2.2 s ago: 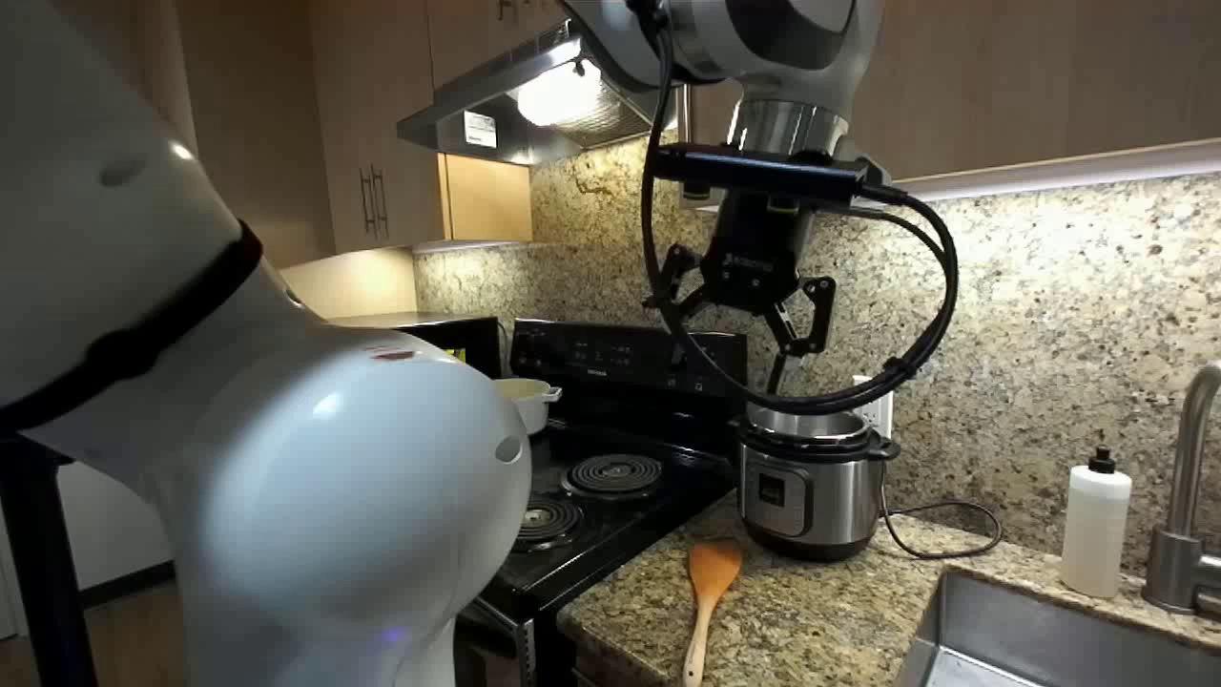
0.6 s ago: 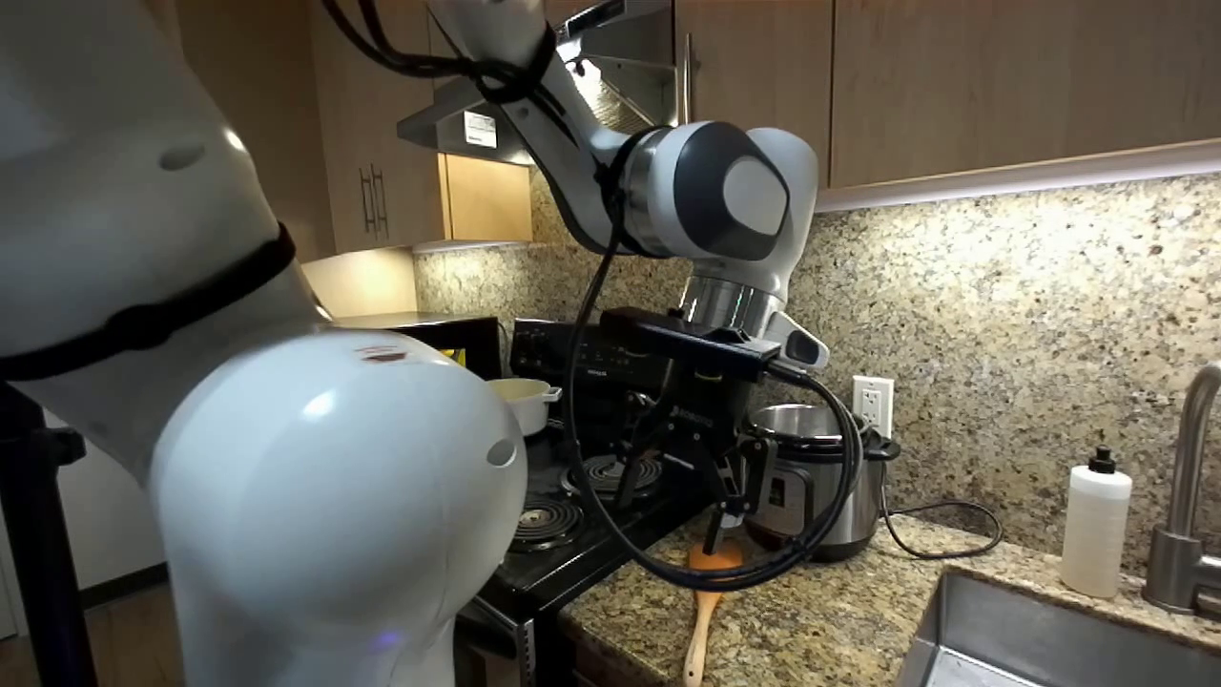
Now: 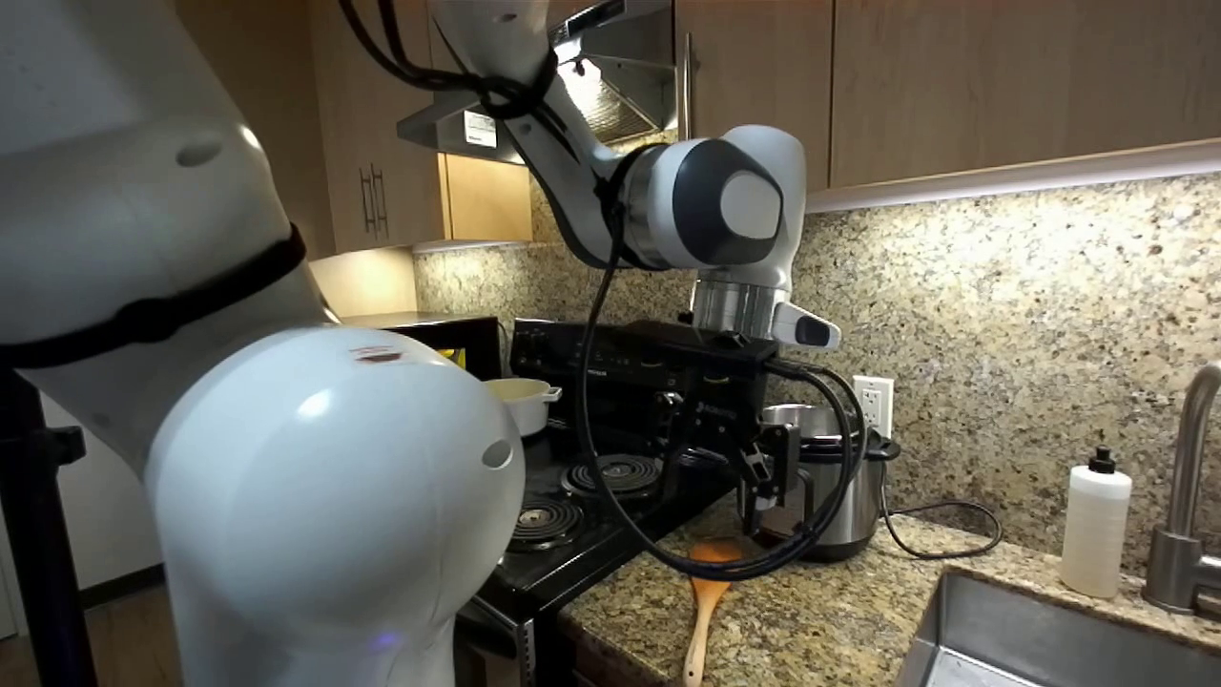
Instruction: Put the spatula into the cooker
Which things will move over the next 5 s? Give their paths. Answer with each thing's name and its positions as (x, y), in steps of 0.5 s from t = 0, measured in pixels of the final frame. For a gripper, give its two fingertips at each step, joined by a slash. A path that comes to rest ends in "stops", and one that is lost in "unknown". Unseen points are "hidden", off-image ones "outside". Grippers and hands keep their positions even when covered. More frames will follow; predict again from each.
wooden spatula: (708, 599) (708, 599) (708, 599) (708, 599) (708, 599) (708, 599) (714, 602) (726, 607) (710, 609) (710, 562) (722, 509)
gripper: (746, 535)/(669, 501) (740, 568)/(678, 542) (701, 646)/(641, 614) (696, 670)/(633, 638) (711, 666)/(648, 638) (726, 683)/(671, 660) (717, 679)/(693, 668) (713, 677)/(694, 669) (703, 665)/(683, 660) (715, 614)/(693, 612) (727, 548)/(706, 548)

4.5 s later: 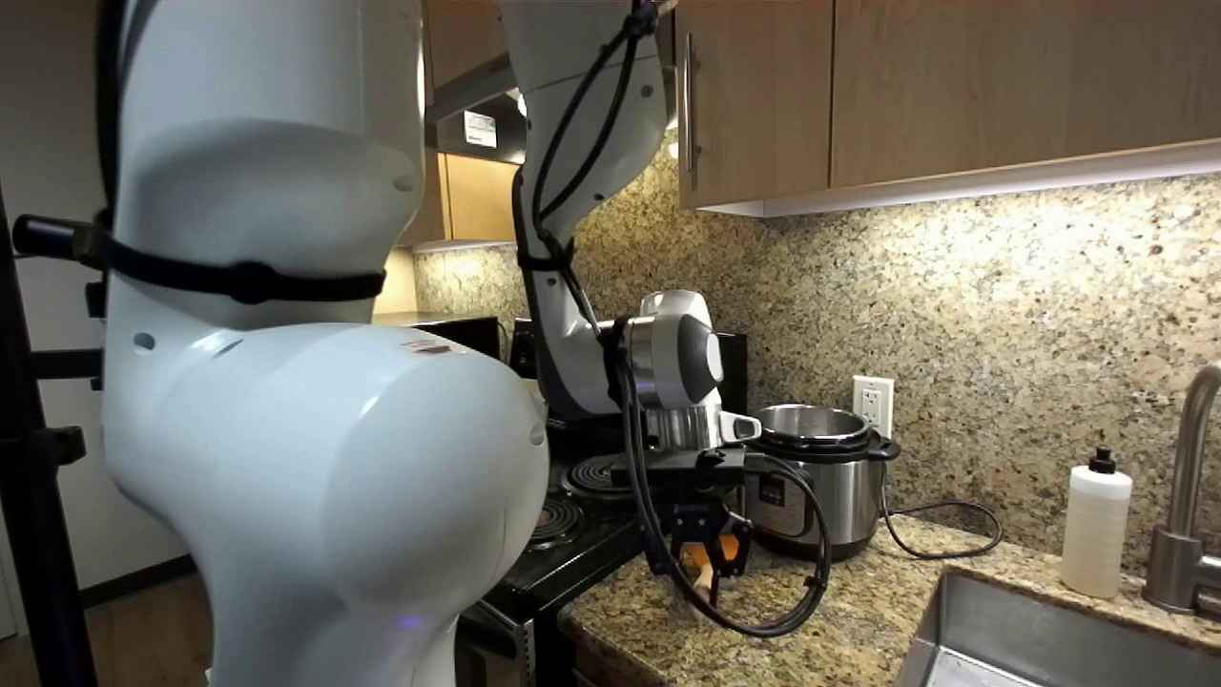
wooden spatula: (710, 559) (723, 505) (735, 459) (745, 424) (756, 421) (785, 422) (804, 423) (815, 422) (810, 415) (800, 419) (790, 423)
gripper: (715, 609)/(693, 608) (729, 544)/(707, 544) (744, 501)/(722, 502) (756, 460)/(735, 462) (763, 451)/(743, 454) (778, 449)/(759, 451) (790, 455)/(772, 457) (811, 447)/(794, 449) (805, 435)/(789, 439) (784, 428)/(767, 433) (778, 422)/(761, 427)

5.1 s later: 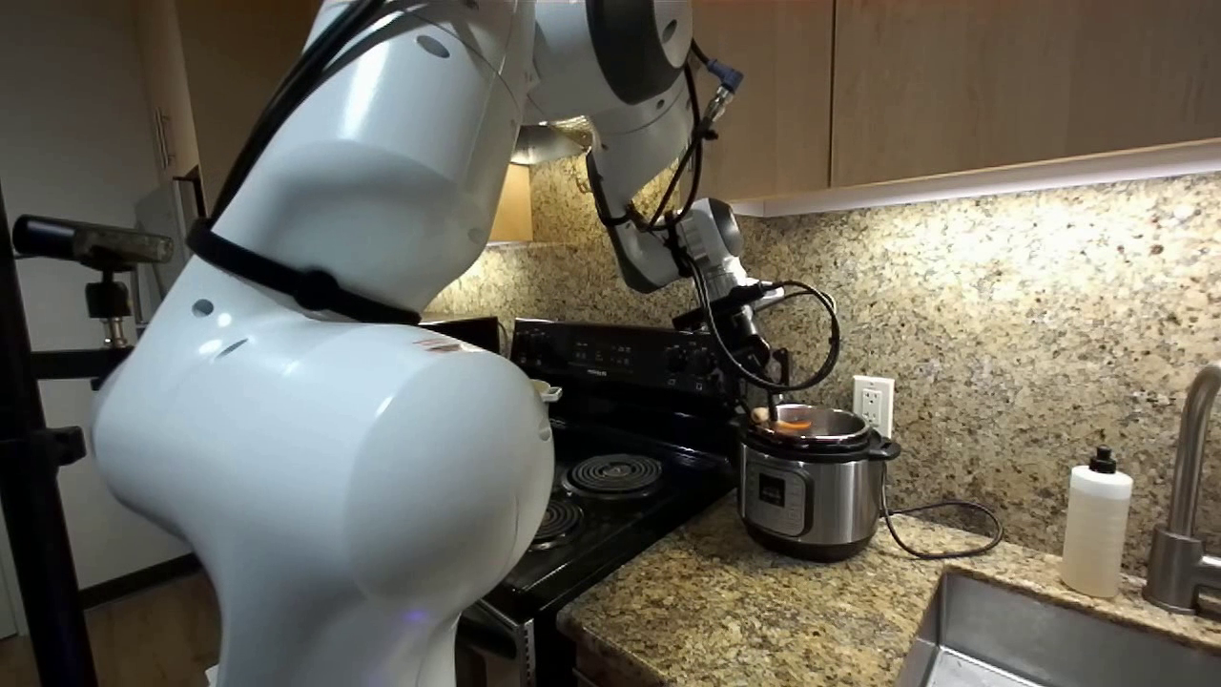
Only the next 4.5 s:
gripper: (778, 422)/(762, 427) (780, 424)/(764, 429) (784, 417)/(759, 425) (794, 406)/(745, 422) (798, 405)/(744, 422) (785, 422)/(730, 434) (739, 484)/(682, 487) (729, 494)/(669, 489) (720, 475)/(660, 460) (721, 468)/(654, 453)

